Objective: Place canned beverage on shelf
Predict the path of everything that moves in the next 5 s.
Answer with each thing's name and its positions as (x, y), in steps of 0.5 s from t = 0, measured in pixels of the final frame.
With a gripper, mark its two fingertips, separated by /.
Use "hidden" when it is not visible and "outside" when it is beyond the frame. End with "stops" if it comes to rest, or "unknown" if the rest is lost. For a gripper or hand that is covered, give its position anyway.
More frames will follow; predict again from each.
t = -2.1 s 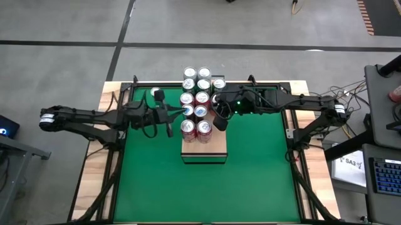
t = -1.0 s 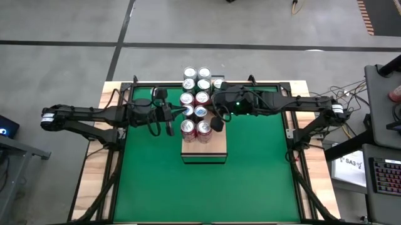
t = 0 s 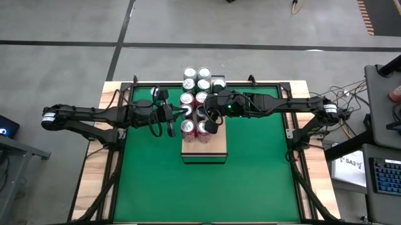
robot's left gripper: (188, 110)/(188, 110) (185, 106)/(185, 106) (172, 113)/(172, 113) (171, 130)/(171, 130) (171, 131)/(171, 131) (151, 102)/(151, 102) (148, 91)/(148, 91) (154, 91)/(154, 92) (152, 88)/(158, 96) stops
robot's right gripper: (198, 110)/(198, 109) (195, 106)/(195, 105) (192, 104)/(192, 104) (199, 116)/(199, 116) (211, 125)/(211, 124) (216, 128)/(216, 128) (218, 130)/(218, 130) stops

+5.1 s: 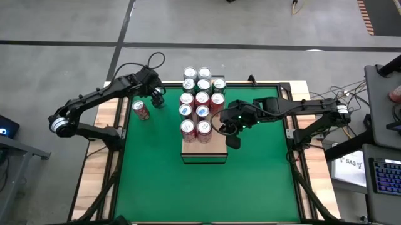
slim silver can with blue tab: (157, 97) (157, 97) (158, 97) (153, 90) (149, 83) (146, 78) (154, 87) (160, 96) stops
robot's left gripper: (153, 86)/(159, 95) (153, 86)/(160, 95) (153, 88)/(160, 96) (154, 90)/(159, 96) (145, 79)/(152, 86) (134, 68)/(142, 78) (148, 79)/(153, 91) (153, 85)/(156, 97) (152, 86)/(156, 98) (155, 85)/(159, 97) (156, 84)/(160, 96)
robot's right gripper: (219, 132)/(219, 131) (219, 132)/(219, 131) (219, 132)/(219, 131) (219, 131)/(219, 131) (217, 130)/(217, 130) (212, 119)/(212, 119) (204, 104)/(204, 104) (184, 107)/(184, 106) (170, 105)/(173, 90) (166, 103)/(169, 89) (163, 105)/(164, 90)

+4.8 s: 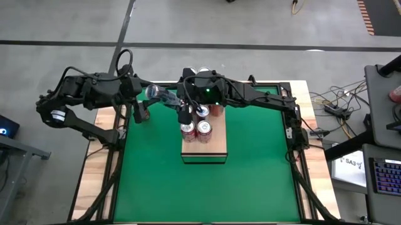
slim silver can with blue tab: (163, 96) (162, 94) (161, 94) (180, 94) (198, 95) (212, 102) (222, 113) (225, 116) (225, 117) (222, 117) (218, 117)
robot's left gripper: (155, 84)/(160, 97) (157, 83)/(161, 96) (156, 81)/(161, 97) (142, 74)/(148, 91) (151, 90)/(155, 106) (156, 101)/(159, 115) (157, 101)/(161, 115) (158, 101)/(161, 115) (161, 102)/(164, 116) stops
robot's right gripper: (165, 105)/(167, 90) (162, 103)/(163, 90) (162, 101)/(164, 90) (174, 91)/(176, 80) (192, 101)/(193, 89) (208, 111)/(209, 100) (220, 121)/(221, 112) (224, 121)/(226, 112) (220, 122)/(223, 113) (216, 121)/(220, 113) (211, 121)/(215, 114)

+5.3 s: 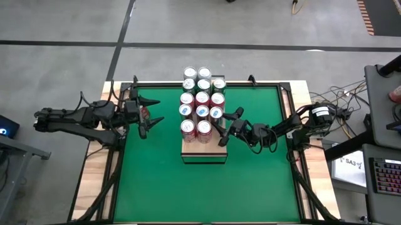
robot's left gripper: (160, 102)/(164, 116) (160, 102)/(164, 116) (160, 102)/(164, 116) (160, 101)/(164, 116) (160, 101)/(164, 116) (160, 101)/(164, 116) (160, 101)/(164, 116) (160, 101)/(164, 116) (160, 101)/(164, 116) (151, 97)/(159, 107) (132, 97)/(142, 103)
robot's right gripper: (211, 121)/(215, 114) (210, 123)/(217, 111) (210, 122)/(217, 110) (210, 120)/(217, 108) (211, 118)/(218, 106) (211, 117)/(218, 102) (219, 125)/(220, 120) (221, 122)/(221, 122) (222, 118)/(222, 118) (221, 128)/(221, 128) (221, 132)/(221, 132)

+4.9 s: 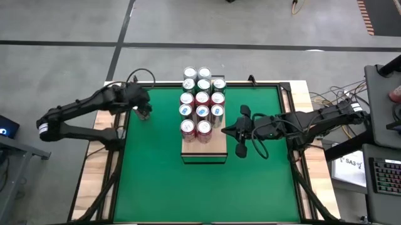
red soda can: (141, 110) (141, 110) (141, 110) (141, 110) (141, 110) (142, 110) (143, 110) (143, 111) (144, 110) (146, 113) (156, 139)
robot's left gripper: (132, 94)/(142, 101) (133, 100)/(143, 107) (134, 103)/(143, 109) (134, 101)/(145, 108) (137, 101)/(149, 107) (133, 99)/(145, 106) (133, 102)/(145, 108) (134, 104)/(145, 110) (136, 106)/(146, 111) (134, 100)/(143, 108) (151, 125)/(151, 137)

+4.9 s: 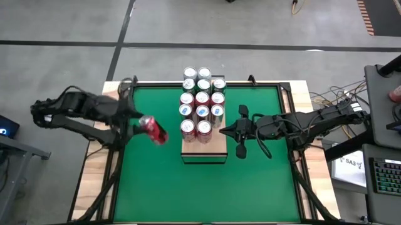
red soda can: (154, 130) (165, 176) (181, 195) (189, 199) (192, 198) (194, 195) (196, 193) (204, 192) (217, 179) (224, 160) (224, 158)
robot's left gripper: (147, 118)/(149, 129) (160, 160)/(156, 177) (178, 185)/(173, 201) (185, 191)/(181, 207) (188, 190)/(185, 205) (190, 187)/(188, 202) (192, 185)/(190, 201) (190, 182)/(187, 201) (185, 174)/(181, 192) (187, 158)/(185, 178) (184, 150)/(182, 170)
robot's right gripper: (219, 132)/(219, 132) (214, 157)/(214, 157) (209, 188)/(209, 188) (207, 201)/(205, 195) (203, 207)/(198, 188) (200, 206)/(196, 186) (199, 203)/(195, 187) (206, 199)/(201, 184) (218, 191)/(213, 175) (221, 176)/(219, 160) (217, 159)/(217, 143)

